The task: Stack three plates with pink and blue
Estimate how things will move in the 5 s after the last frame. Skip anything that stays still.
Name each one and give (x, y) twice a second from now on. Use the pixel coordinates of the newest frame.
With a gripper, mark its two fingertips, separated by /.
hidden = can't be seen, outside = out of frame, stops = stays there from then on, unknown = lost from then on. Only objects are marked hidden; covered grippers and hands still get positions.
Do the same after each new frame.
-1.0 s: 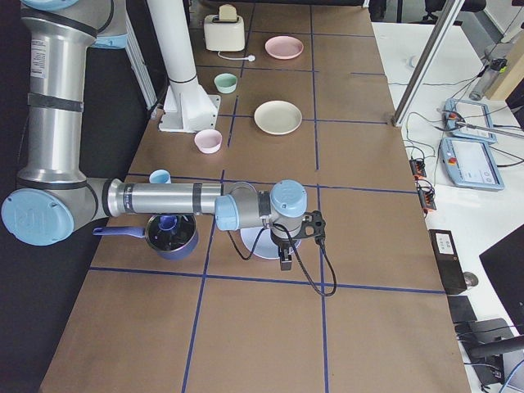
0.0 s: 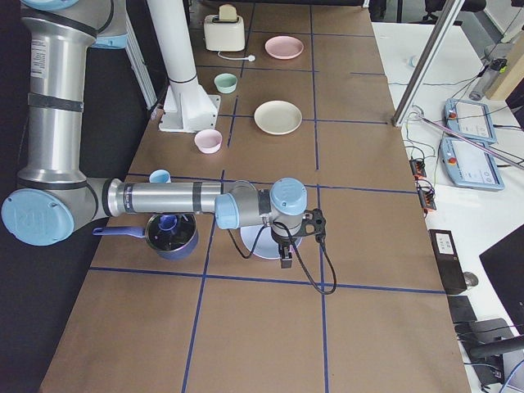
pink plate: (284, 47) (284, 47) (284, 47) (284, 48) (285, 49) (286, 51) (287, 54) (283, 76) (280, 93) (279, 102) (279, 112)
left gripper (near arm): (286, 268)/(286, 264) (286, 268)/(286, 264) (285, 268)/(285, 264) (284, 269)/(284, 264) (284, 269)/(284, 264) (284, 269)/(284, 264) (283, 268)/(283, 264) (284, 262)/(284, 258) (283, 261)/(283, 257) (279, 268)/(279, 263) (276, 275)/(276, 270)
right gripper (far arm): outside outside outside (287, 13)/(287, 10) (288, 23)/(288, 20) (288, 32)/(288, 29) (288, 43)/(288, 40) (284, 65)/(284, 62) (281, 79)/(281, 76) stops

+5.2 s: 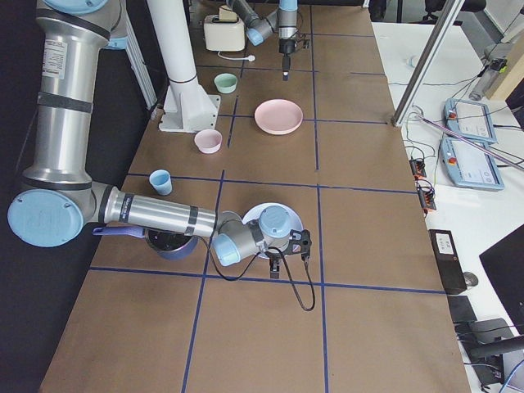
light blue plate: (272, 231) (272, 231) (278, 201) (285, 167) (292, 133) (288, 121) (280, 116) stops
left gripper (near arm): (274, 278)/(274, 273) (272, 275)/(273, 265) (277, 239)/(277, 230) (282, 198)/(283, 192) (288, 158)/(288, 153) (284, 142)/(284, 138) (277, 134)/(277, 130) (283, 154)/(284, 149) (290, 190)/(290, 185) (295, 231)/(295, 226) (298, 268)/(298, 263)
right gripper (far arm): (285, 80)/(285, 76) (286, 80)/(286, 75) (286, 75)/(286, 71) (286, 70)/(286, 65) (286, 64)/(286, 60) (288, 60)/(288, 56) (292, 56)/(292, 52) (296, 37)/(296, 33) outside outside outside

